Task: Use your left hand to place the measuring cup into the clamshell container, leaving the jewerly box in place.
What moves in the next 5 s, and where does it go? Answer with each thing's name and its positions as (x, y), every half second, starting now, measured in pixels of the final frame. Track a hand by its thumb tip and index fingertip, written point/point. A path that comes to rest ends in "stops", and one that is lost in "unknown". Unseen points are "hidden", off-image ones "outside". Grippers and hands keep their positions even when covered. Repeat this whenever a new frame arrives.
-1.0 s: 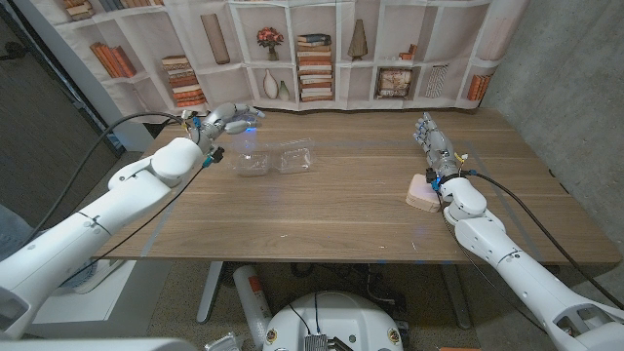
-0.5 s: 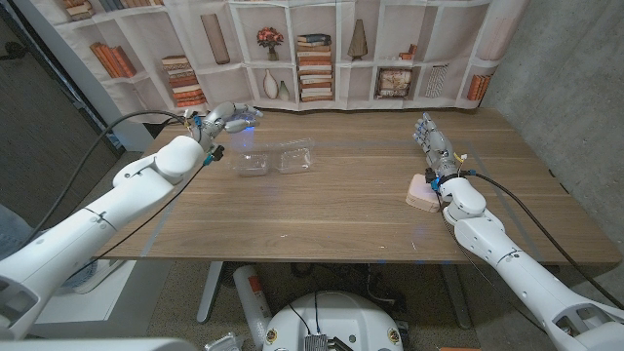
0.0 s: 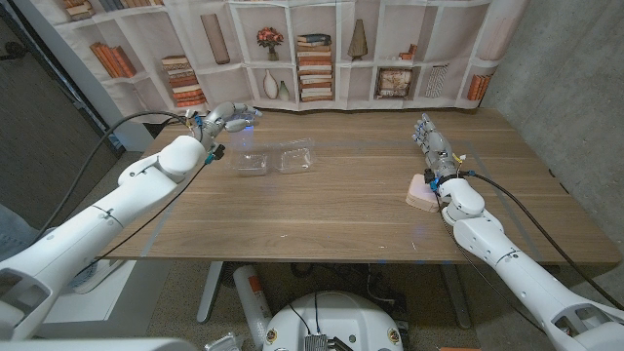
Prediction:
clear measuring cup: (243, 126) (243, 128) (242, 133) (245, 138) (248, 143) (249, 147) (249, 151) stops
left robot hand: (246, 122)/(261, 113) (247, 122)/(261, 114) (247, 124)/(259, 116) (250, 127)/(263, 120) (253, 130)/(266, 123) (253, 133)/(266, 126) (255, 137)/(266, 130) (258, 139)/(268, 132) (259, 141)/(269, 132) (257, 141)/(266, 131) (256, 141)/(263, 130)

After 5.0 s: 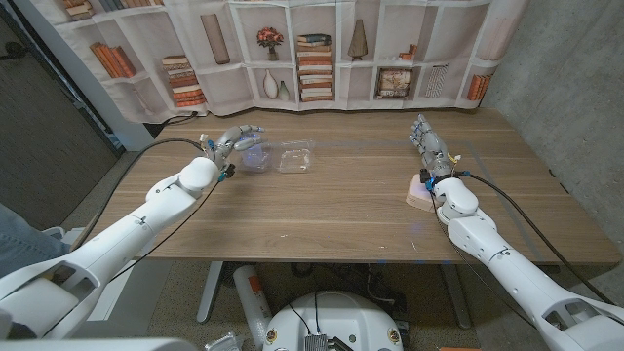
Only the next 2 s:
left robot hand: (256, 141)/(263, 130) (255, 140)/(260, 127) (263, 137)/(259, 123) (261, 134)/(259, 120) (264, 129)/(258, 116)

